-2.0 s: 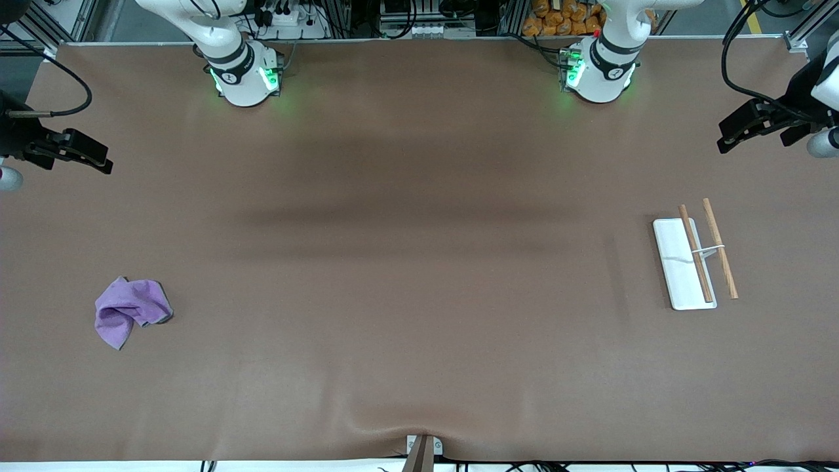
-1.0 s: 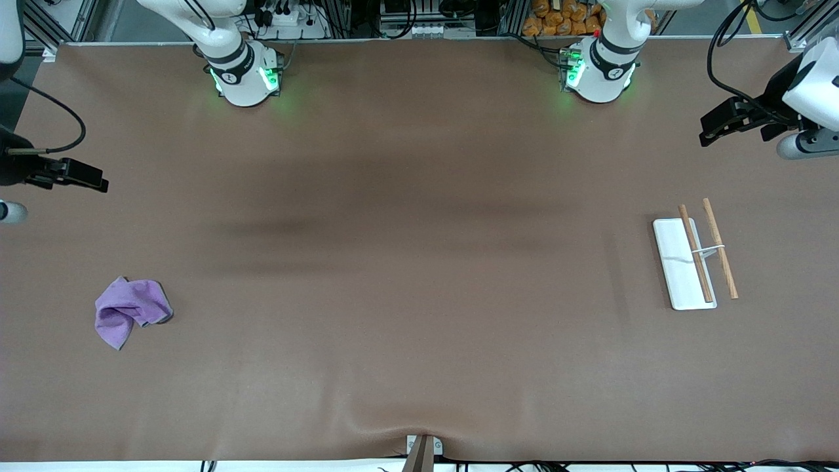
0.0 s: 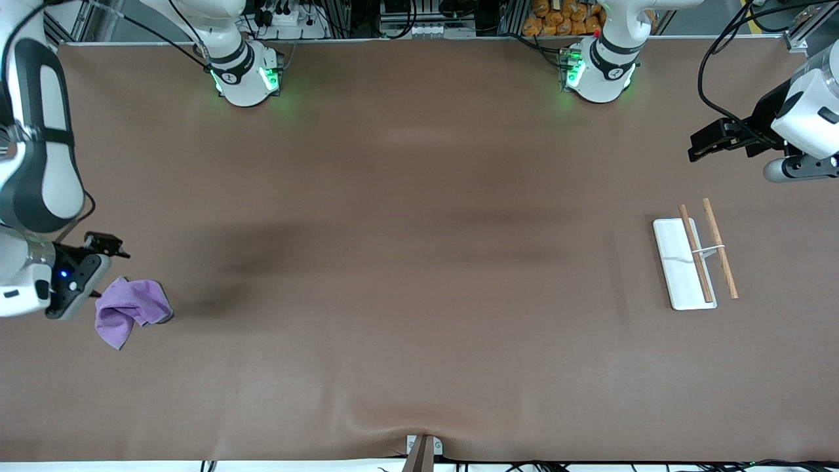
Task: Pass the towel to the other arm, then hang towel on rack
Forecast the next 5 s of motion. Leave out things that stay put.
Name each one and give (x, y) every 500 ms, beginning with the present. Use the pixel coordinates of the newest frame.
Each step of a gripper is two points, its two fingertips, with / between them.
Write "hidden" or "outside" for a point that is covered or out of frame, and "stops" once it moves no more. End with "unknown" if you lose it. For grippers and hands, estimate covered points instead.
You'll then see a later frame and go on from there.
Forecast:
purple towel: (131, 308) (131, 308) (131, 308) (132, 308) (134, 310) (148, 305) (179, 287) (219, 266) (286, 243) (347, 220) (400, 225)
robot's left gripper: (692, 157)/(744, 152) (688, 160)/(740, 155) (673, 159)/(723, 157) (669, 165)/(720, 163) (666, 170)/(716, 169) (666, 173)/(715, 171) (662, 177)/(712, 175) (618, 178)/(666, 173) (602, 177)/(649, 170) (578, 182)/(622, 175) (517, 196)/(552, 181)
robot's right gripper: (96, 290)/(123, 255) (97, 323)/(118, 286) (111, 326)/(128, 290) (118, 323)/(131, 292) (129, 311)/(130, 307) (140, 297)/(140, 296) (160, 277)/(161, 276) (200, 259)/(200, 258) (277, 236)/(277, 236) (332, 215)/(332, 215) (383, 213)/(383, 214)

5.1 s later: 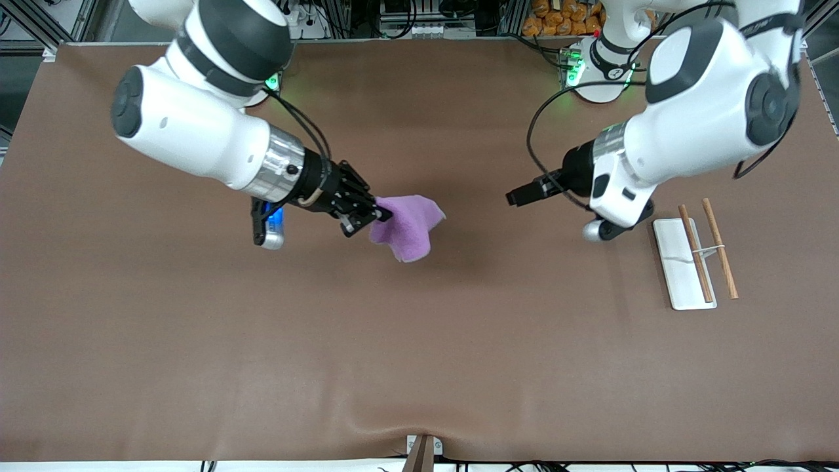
purple towel: (408, 226) (452, 218) (464, 221) (467, 223) (467, 223) (468, 222) (476, 216) stops
robot's left gripper: (510, 199)/(545, 183) (478, 204)/(510, 186) (486, 216)/(514, 193) (506, 229)/(529, 199) (497, 227)/(518, 194) (497, 227)/(518, 194) (496, 227)/(517, 193) (494, 229)/(513, 194) (468, 225)/(481, 194) (472, 214)/(475, 207) (482, 215)/(482, 214)
robot's right gripper: (389, 215)/(390, 216) (439, 208)/(439, 209) (451, 213)/(451, 214) (451, 214)/(451, 215) (451, 214)/(452, 215) (453, 213)/(453, 214) (466, 203)/(466, 204) stops

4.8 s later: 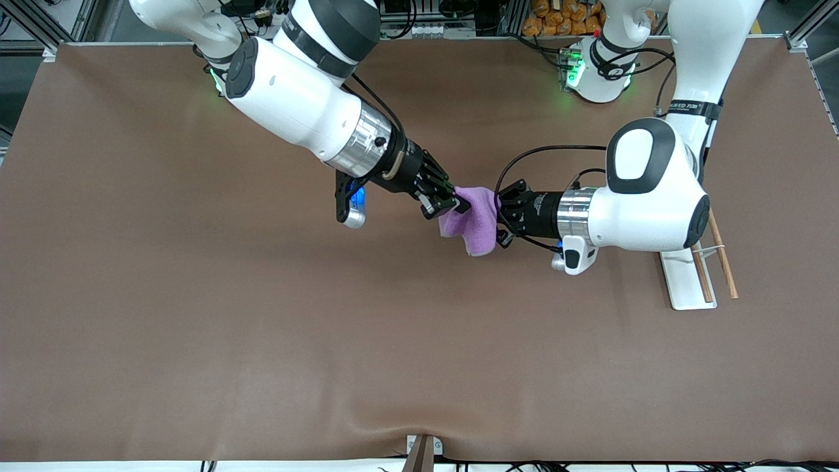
purple towel: (472, 219) (485, 225) (569, 232) (593, 230) (642, 228) (656, 251) (677, 256) (693, 253) (701, 250) (706, 249) (708, 248)
robot's left gripper: (474, 211)/(474, 211) (509, 217)/(509, 216) (562, 216)/(562, 216) (628, 209)/(629, 209) (669, 212)/(670, 212) (677, 239)/(677, 239) (702, 249)/(703, 249) (723, 244)/(723, 244) (742, 240)/(742, 240) (750, 237)/(751, 237) (756, 235)/(756, 235)
robot's right gripper: (466, 207)/(467, 208) (466, 206)/(467, 210) (457, 190)/(467, 223) (411, 197)/(435, 228) (301, 214)/(341, 230) (183, 210)/(230, 214) (76, 218)/(125, 212) (58, 199)/(109, 193) (65, 186)/(116, 181) (53, 191)/(105, 186) (50, 177)/(104, 170)

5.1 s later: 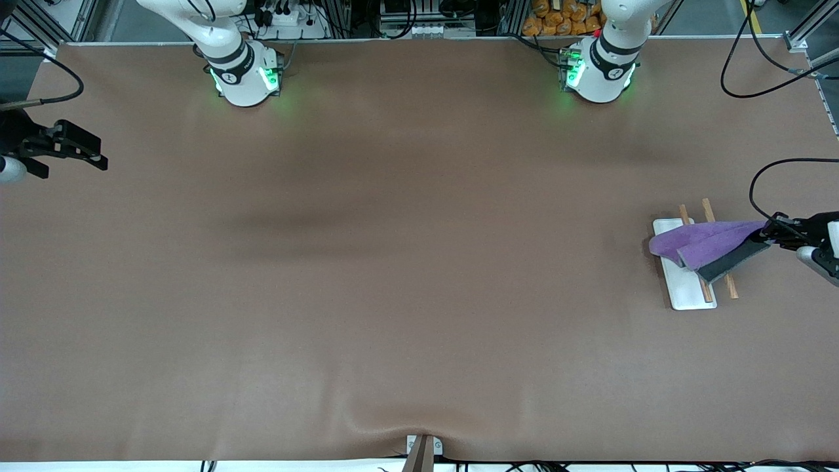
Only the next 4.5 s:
robot's left gripper: (753, 236)/(754, 236) (752, 236)/(753, 236) (749, 235)/(754, 239) (764, 234)/(790, 254) (788, 225)/(825, 250) (766, 219)/(811, 239) (723, 214)/(776, 225) (719, 208)/(778, 217) (700, 196)/(760, 197) (700, 179)/(756, 178)

